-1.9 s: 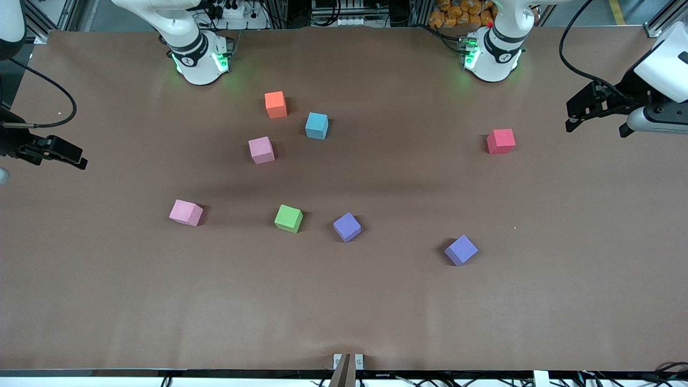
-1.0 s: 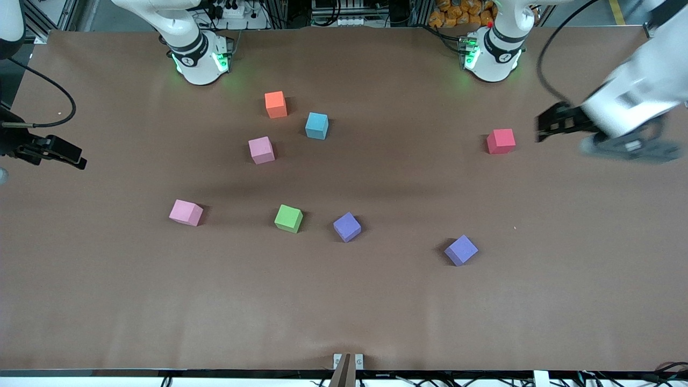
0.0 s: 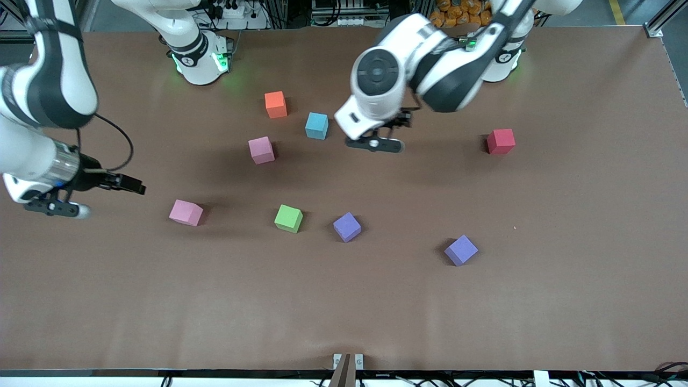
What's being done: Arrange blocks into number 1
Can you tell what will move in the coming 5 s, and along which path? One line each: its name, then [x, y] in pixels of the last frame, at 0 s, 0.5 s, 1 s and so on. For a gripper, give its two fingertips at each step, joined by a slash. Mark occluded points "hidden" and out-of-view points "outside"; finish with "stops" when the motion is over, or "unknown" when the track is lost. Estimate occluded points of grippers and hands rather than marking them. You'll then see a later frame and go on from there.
light blue block: [316, 126] [316, 126] [316, 126] [316, 126] [316, 126] [316, 126] hidden hidden [323, 152] stops
pink block: [186, 213] [187, 213] [188, 213] [188, 213] [188, 213] [187, 213] [183, 215] [178, 218] [177, 213] [195, 196] [209, 183]
robot's left gripper: [363, 122]/[397, 125] [318, 116]/[348, 119] [305, 109]/[333, 116] [303, 112]/[329, 117] [303, 119]/[329, 123] [306, 121]/[331, 124] [310, 124]/[326, 124] [315, 141]/[330, 139] [316, 147]/[331, 148] [315, 150]/[330, 151] [316, 153]/[331, 153]
robot's right gripper: [112, 186]/[143, 190] [147, 204]/[173, 214] [153, 208]/[180, 217] [162, 207]/[188, 214] [166, 207]/[192, 214] [170, 208]/[195, 215] [177, 209]/[194, 214] [172, 213]/[189, 219] [166, 210]/[184, 217] [188, 190]/[206, 195] [204, 175]/[223, 178]

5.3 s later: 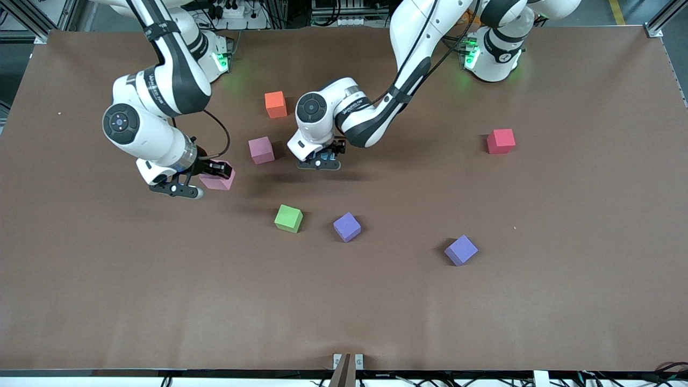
pink block: [217, 176] [235, 177] [240, 178] [257, 178] [290, 176] [312, 175] [322, 173] [327, 171] stops
robot's left gripper: [313, 152]/[333, 153] [306, 151]/[333, 152] [308, 153]/[336, 153] [351, 201]/[381, 193] [433, 249]/[458, 231] [454, 258]/[476, 237] [452, 258]/[472, 237] [454, 261]/[473, 240] [449, 259]/[469, 238] [453, 256]/[468, 242] [453, 256]/[467, 244]
robot's right gripper: [208, 172]/[227, 175] [226, 173]/[245, 175] [230, 174]/[249, 176] [245, 175]/[264, 176] [282, 171]/[301, 172] [307, 169]/[326, 170] [308, 171]/[327, 173] [318, 168]/[337, 170] [318, 168]/[337, 170] [315, 168]/[337, 170] [307, 174]/[334, 178]

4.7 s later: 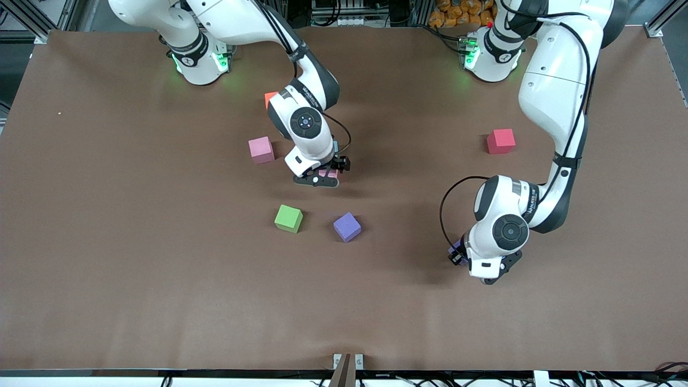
purple block: [463, 253] [457, 243] hidden hidden [331, 120] [331, 123] [330, 127] [329, 130] stops
robot's left gripper: [455, 256]/[467, 243] [444, 245]/[459, 234] [383, 191]/[400, 182] [324, 119]/[340, 114] [319, 118]/[335, 115] [324, 118]/[340, 118] [324, 125]/[340, 126] [319, 130]/[336, 131] stops
robot's right gripper: [313, 168]/[340, 170] [289, 186]/[316, 193] [242, 211]/[266, 224] [210, 217]/[234, 228] [230, 222]/[254, 233] [248, 223]/[272, 233] [267, 220]/[292, 228] [274, 217]/[299, 223] [276, 216]/[299, 222] [280, 218]/[296, 222] [266, 217]/[282, 220]

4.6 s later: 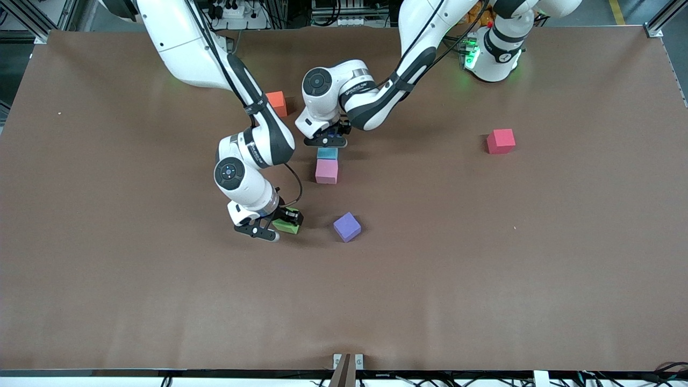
green block: [287, 220] [280, 216] [274, 212] [270, 209] [271, 207] [288, 200] [309, 194] [320, 192] [324, 191] stops
robot's left gripper: [322, 135]/[338, 135] [319, 136]/[336, 136] [314, 136]/[340, 136] [311, 134]/[337, 134] [326, 150]/[355, 147] [353, 196]/[382, 187] [355, 218]/[382, 205] [354, 234]/[380, 219] [354, 237]/[380, 223] [390, 234]/[415, 219] [431, 199]/[459, 189]
robot's right gripper: [280, 219]/[296, 223] [260, 214]/[277, 218] [260, 210]/[277, 213] [263, 208]/[280, 211] [262, 206]/[279, 208] [279, 199]/[298, 198] [302, 192]/[320, 192] [312, 190]/[330, 191] [317, 190]/[334, 191] [316, 189]/[334, 190] [310, 190]/[337, 192]

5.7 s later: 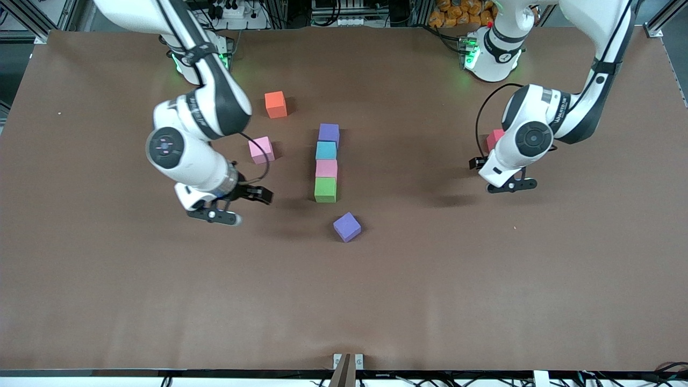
robot's left gripper: [477, 168]/[507, 163] [448, 181]/[477, 175] [391, 199]/[418, 188] [358, 218]/[382, 203] [352, 224]/[371, 203] [345, 234]/[351, 206] [356, 246]/[355, 217] [355, 242]/[353, 213] [352, 234]/[351, 206] [351, 234]/[349, 206] [346, 236]/[341, 208]
robot's right gripper: [237, 196]/[267, 201] [212, 192]/[243, 195] [191, 200]/[222, 202] [166, 205]/[199, 206] [163, 207]/[197, 207] [162, 207]/[197, 208] [162, 211]/[196, 213] stops

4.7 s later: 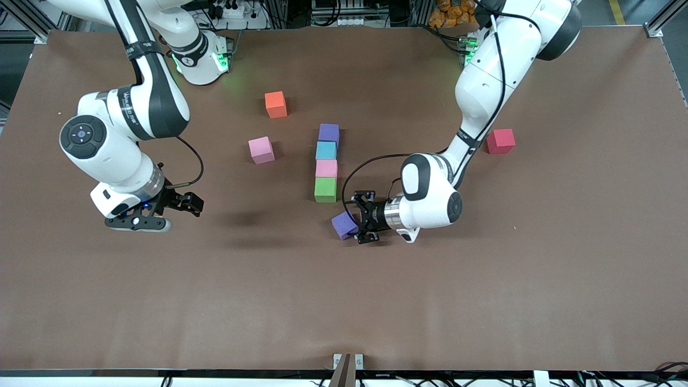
purple block: [345, 225] [345, 225] [345, 225] [344, 225] [343, 217] [342, 202] [342, 184] [333, 148] [318, 122] [314, 109] [322, 116]
robot's left gripper: [349, 234]/[346, 205] [346, 236]/[340, 207] [352, 239]/[346, 213] [349, 236]/[345, 215] [346, 233]/[345, 216] [354, 229]/[355, 212] [344, 196]/[348, 179] [336, 158]/[342, 143] [319, 133]/[327, 119] [313, 117]/[321, 104] [323, 125]/[329, 111]

